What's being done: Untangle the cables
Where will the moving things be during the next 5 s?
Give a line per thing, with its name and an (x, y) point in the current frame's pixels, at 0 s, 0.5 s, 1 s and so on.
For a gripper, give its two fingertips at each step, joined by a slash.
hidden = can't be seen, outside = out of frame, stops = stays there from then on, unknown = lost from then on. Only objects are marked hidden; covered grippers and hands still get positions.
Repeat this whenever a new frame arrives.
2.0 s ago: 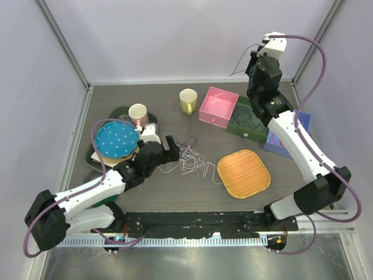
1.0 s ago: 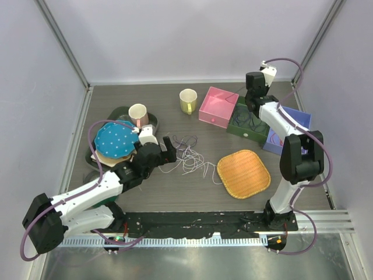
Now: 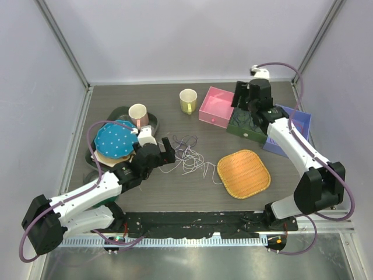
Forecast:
dark purple cable: (185, 142) (183, 143) (183, 138) (191, 130) (201, 123) (209, 115) (208, 107) (210, 106) (222, 85) (230, 69) (249, 60)
robot's left gripper: (154, 153)/(174, 150) (148, 161)/(167, 156) (144, 163)/(163, 158) (156, 158)/(174, 157) (185, 149)/(201, 157) (194, 125)/(211, 130) (199, 101)/(199, 101) (184, 85)/(187, 86) (182, 137)/(200, 148) (183, 142)/(200, 150) (169, 152)/(187, 154)
robot's right gripper: (233, 99)/(249, 100) (180, 146)/(189, 136) (181, 137)/(181, 137) (195, 102)/(195, 102) (209, 113)/(209, 113) (215, 111)/(216, 111) (221, 107)/(221, 107) (218, 105)/(218, 105) (230, 67)/(230, 67) (248, 42)/(249, 42) (283, 19)/(283, 19)

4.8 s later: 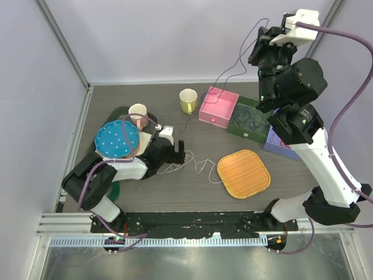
dark purple cable: (231, 69) (288, 41) (231, 71) (251, 97) (253, 115) (250, 117) (249, 118) (249, 118) hidden (249, 118) (249, 118)
long white cable: (189, 164) (189, 165) (191, 159) (191, 157) stops
short white cable: (171, 162) (171, 162) (173, 156) stops
robot's left gripper: (168, 152)/(185, 154) (175, 154)/(191, 156) (182, 131)/(198, 136) (163, 143)/(181, 143) (158, 146)/(177, 146) (156, 148)/(175, 147) (154, 151)/(173, 150) (153, 153)/(172, 151) (153, 156)/(172, 153) (153, 163)/(172, 158) (158, 166)/(177, 162)
robot's right gripper: (263, 27)/(264, 27) (299, 11)/(300, 11) (279, 22)/(280, 22) (283, 32)/(284, 32) (268, 66)/(268, 66) (273, 88)/(273, 88) (261, 108)/(261, 108) (253, 110)/(262, 114) (216, 117)/(235, 114) (202, 158)/(219, 160) (200, 161)/(217, 164)

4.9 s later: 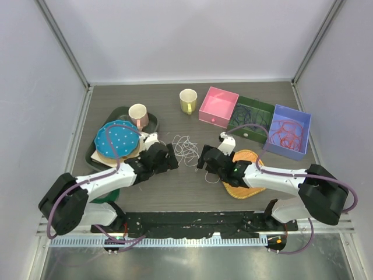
long white cable: (191, 156) (193, 155) (195, 154) (203, 146) hidden hidden hidden (198, 158) (198, 164) stops
short white cable: (174, 154) (172, 158) (170, 162) (162, 166) (151, 172) (145, 172) (141, 167) (137, 163) (155, 159) (163, 161) (165, 167)
robot's left gripper: (158, 166)/(177, 161) (170, 161)/(175, 159) (168, 162)/(169, 162) (154, 171)/(155, 171) (136, 180)/(137, 180) (137, 179)/(138, 179) (142, 168)/(143, 167) (135, 151)/(135, 151) (151, 143)/(151, 142) (166, 152)/(166, 152) (168, 152)/(168, 152)
robot's right gripper: (200, 160)/(217, 164) (204, 164)/(207, 165) (210, 139)/(210, 139) (248, 80)/(248, 81) (305, 59)/(305, 60) (303, 53)/(304, 53) (244, 63)/(244, 63) (193, 142)/(198, 140) (180, 167)/(186, 146) (170, 172)/(170, 150) (165, 159)/(165, 158)

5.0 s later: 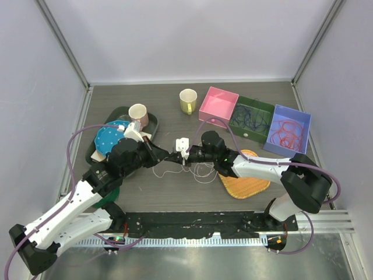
long white cable: (200, 166) (200, 163) (200, 162) (200, 162) (200, 162) (200, 162) (200, 162) (199, 160) (197, 155) (183, 149) (177, 147)
short white cable: (166, 168) (175, 132) (221, 86) (219, 97) (214, 106) hidden (214, 106) stops
robot's left gripper: (167, 152)/(168, 152) (145, 155)/(160, 148) (138, 163)/(154, 154) (143, 164)/(160, 156) (143, 164)/(160, 156) (148, 164)/(165, 157) (167, 163)/(184, 159) (186, 153)/(196, 150) (191, 154)/(191, 154) (155, 150)/(155, 150) (144, 150)/(145, 150)
robot's right gripper: (165, 159)/(165, 158) (176, 128)/(176, 127) (226, 64)/(226, 64) (227, 81)/(227, 81) (215, 101)/(218, 101) (203, 103)/(222, 100) (203, 163)/(218, 158) (202, 170)/(214, 159) (209, 165)/(209, 165) (247, 142)/(248, 142) (279, 130)/(280, 130)

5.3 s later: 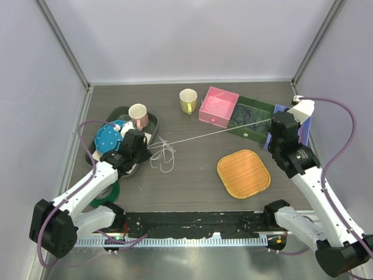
long white cable: (177, 148) (185, 146) (194, 148) (204, 156) (206, 158) (201, 150) (196, 144) (196, 146) (183, 151) (167, 164) (162, 163)
robot's left gripper: (148, 153)/(148, 152) (151, 162)/(168, 158) (160, 153)/(176, 147) (174, 159)/(189, 153) (195, 165)/(203, 162) (195, 165)/(196, 165) (143, 162)/(143, 161) (129, 164)/(129, 164) (135, 164)/(135, 164) (140, 163)/(140, 163) (140, 164)/(141, 164)
robot's right gripper: (284, 120)/(284, 120) (235, 107)/(235, 107) (229, 110)/(229, 110) (230, 115)/(230, 114) (231, 112)/(231, 111) (237, 106)/(237, 105) (301, 88)/(302, 88) (335, 83)/(335, 83) (257, 78)/(257, 78) (189, 154)/(189, 154) (181, 170)/(194, 156)

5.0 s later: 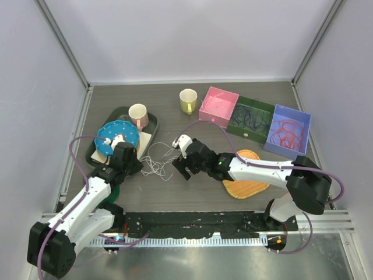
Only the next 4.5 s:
long white cable: (161, 163) (163, 163) (163, 164) (164, 165) (170, 162) (175, 160) (177, 153) (179, 142) (182, 136) (187, 132)
robot's left gripper: (140, 164)/(141, 164) (142, 165)/(142, 165) (142, 165)/(142, 165) (142, 165)/(142, 165) (142, 165)/(142, 164) (141, 164)/(141, 164) (142, 166)/(152, 161) (164, 145)/(182, 151) (180, 150)/(198, 154) (208, 162)/(208, 162)
robot's right gripper: (181, 170)/(194, 155) (163, 145)/(180, 137) (171, 161)/(187, 151) (179, 166)/(193, 158) (189, 160)/(190, 160) (219, 123)/(220, 123) (231, 81)/(231, 81) (216, 64)/(216, 64) (214, 63)/(214, 63) (230, 62)/(230, 62)

